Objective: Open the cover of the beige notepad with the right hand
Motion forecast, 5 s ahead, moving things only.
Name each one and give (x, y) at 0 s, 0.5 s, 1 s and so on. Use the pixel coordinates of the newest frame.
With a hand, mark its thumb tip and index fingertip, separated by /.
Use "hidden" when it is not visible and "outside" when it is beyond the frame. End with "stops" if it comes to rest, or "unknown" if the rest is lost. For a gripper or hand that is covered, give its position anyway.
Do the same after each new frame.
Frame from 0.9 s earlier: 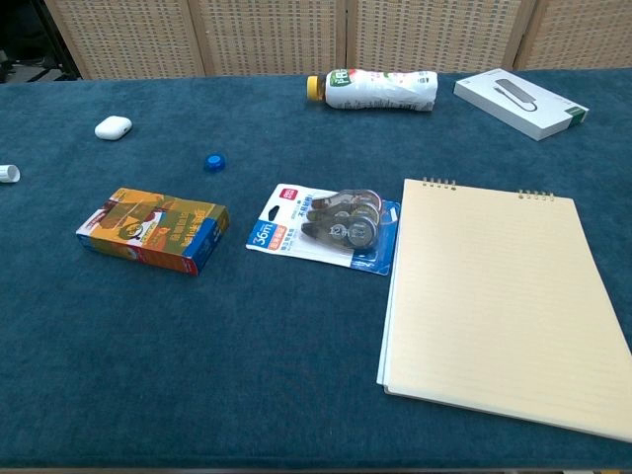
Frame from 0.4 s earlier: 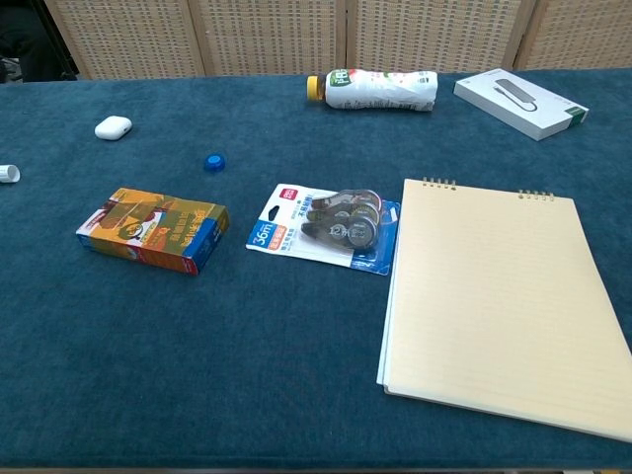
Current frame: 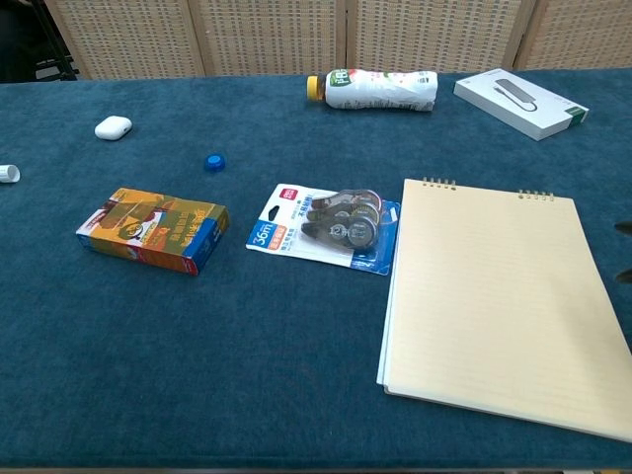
beige spiral notepad: (504, 304) (504, 304) (504, 304) (502, 302) (499, 297) (485, 282) (474, 268) (465, 258) (455, 249) stops
correction tape pack: (326, 228) (326, 228) (326, 228) (326, 228) (324, 227) (315, 220) (307, 216) (302, 213) (297, 210) stops
right robot hand: (630, 380)/(617, 278) (630, 410)/(630, 348) (630, 433)/(616, 369) (630, 427)/(595, 364) (630, 416)/(580, 355) (620, 398)/(573, 345) (600, 366)/(558, 316) (576, 358)/(536, 311) (560, 341)/(525, 309) (556, 320)/(532, 312) (555, 319)/(548, 314)

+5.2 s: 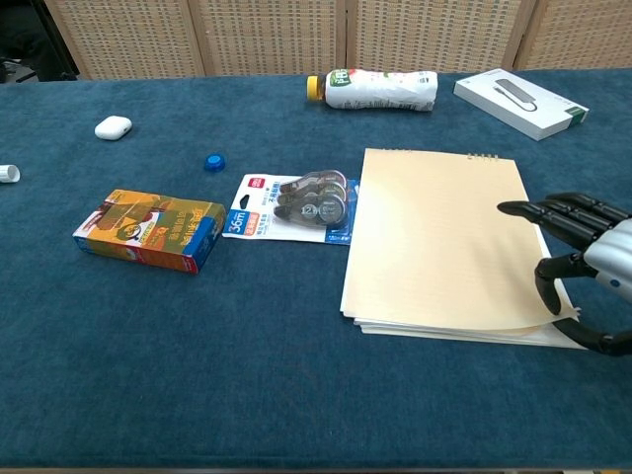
beige spiral notepad: (454, 244) (458, 247) (475, 265) (502, 300) (528, 332) (529, 338) (524, 319) (520, 290) (518, 265) (515, 266) (508, 280)
right robot hand: (555, 322)/(556, 312) (562, 327)/(565, 318) (594, 349)/(596, 339) (630, 404)/(630, 392) (630, 462)/(630, 449) (630, 450)/(630, 436) (615, 261)/(617, 244) (580, 95)/(587, 81) (574, 40)/(582, 27) (575, 26)/(583, 3) (557, 39)/(568, 0)

